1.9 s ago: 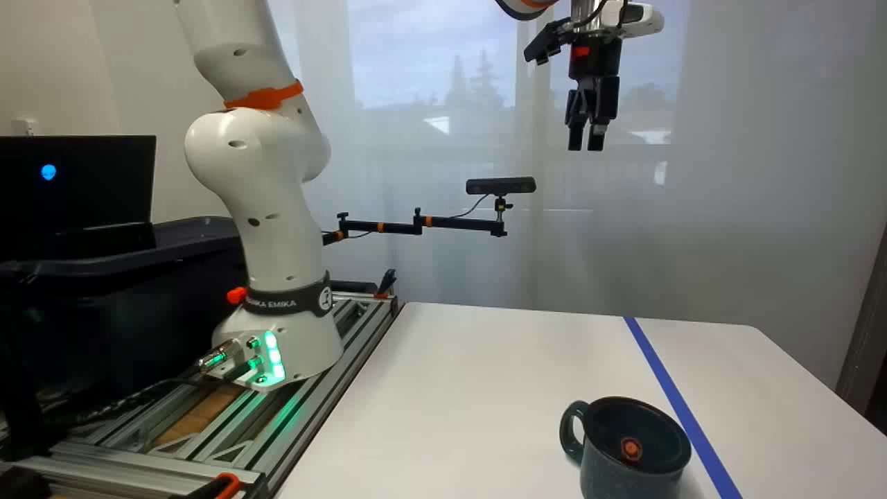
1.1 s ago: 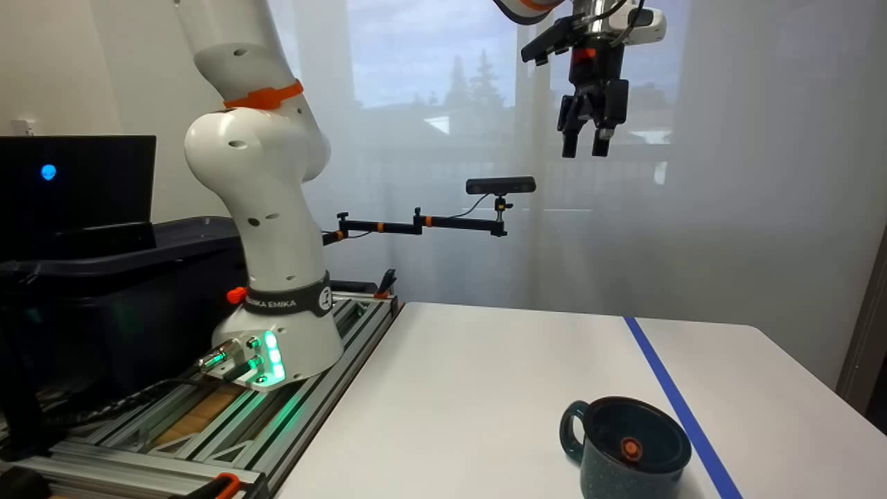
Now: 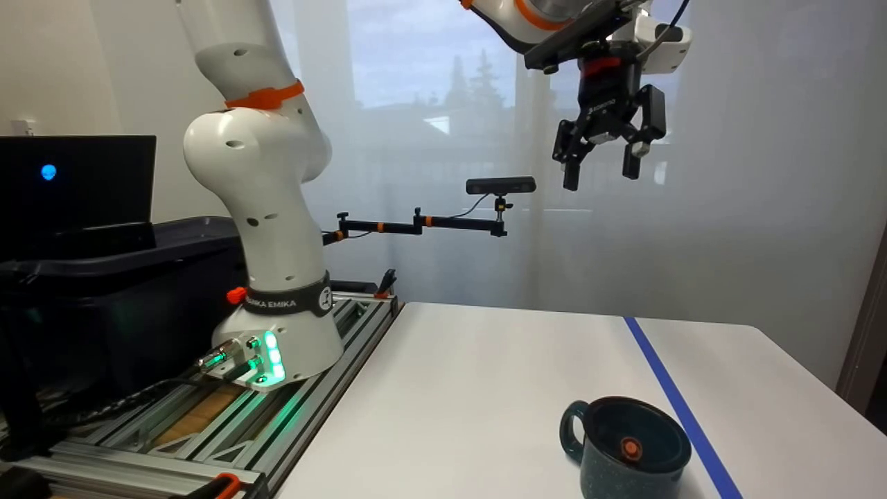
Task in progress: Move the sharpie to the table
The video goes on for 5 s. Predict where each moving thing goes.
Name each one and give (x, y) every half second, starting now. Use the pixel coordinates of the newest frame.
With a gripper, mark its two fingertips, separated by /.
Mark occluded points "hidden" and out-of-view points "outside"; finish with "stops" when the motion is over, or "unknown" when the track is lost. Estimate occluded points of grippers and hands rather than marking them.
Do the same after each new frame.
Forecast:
orange-capped sharpie: (632, 453) (632, 453) (632, 453) (632, 453) (632, 453) (632, 453) (632, 453) (631, 453) (628, 452) (627, 451) (635, 435)
gripper: (631, 177)/(574, 189) (664, 221)/(592, 231) (668, 295)/(587, 289) (657, 351)/(575, 331) (648, 395)/(578, 369) (636, 413)/(614, 403) (656, 430)/(626, 416) (654, 443)/(630, 431) (644, 452)/(617, 437) (638, 459)/(610, 443) (640, 446)/(623, 437)

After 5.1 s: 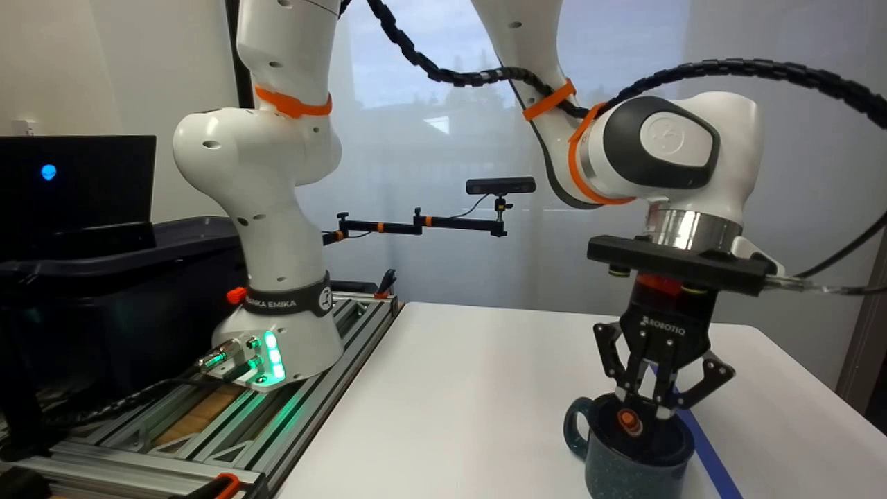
orange-capped sharpie: (636, 432) (639, 342) (625, 301) (608, 326) (609, 348) (611, 360) (612, 365) (592, 371) (561, 368) (539, 358) (537, 356)
gripper: (646, 439)/(628, 430) (663, 344)/(643, 339) (629, 289)/(614, 289) (614, 330)/(601, 328) (620, 354)/(608, 351) (618, 366)/(606, 362) (620, 371)/(608, 367) (629, 384)/(597, 375) (640, 364)/(583, 345) (631, 307)/(582, 285) (631, 280)/(593, 261)

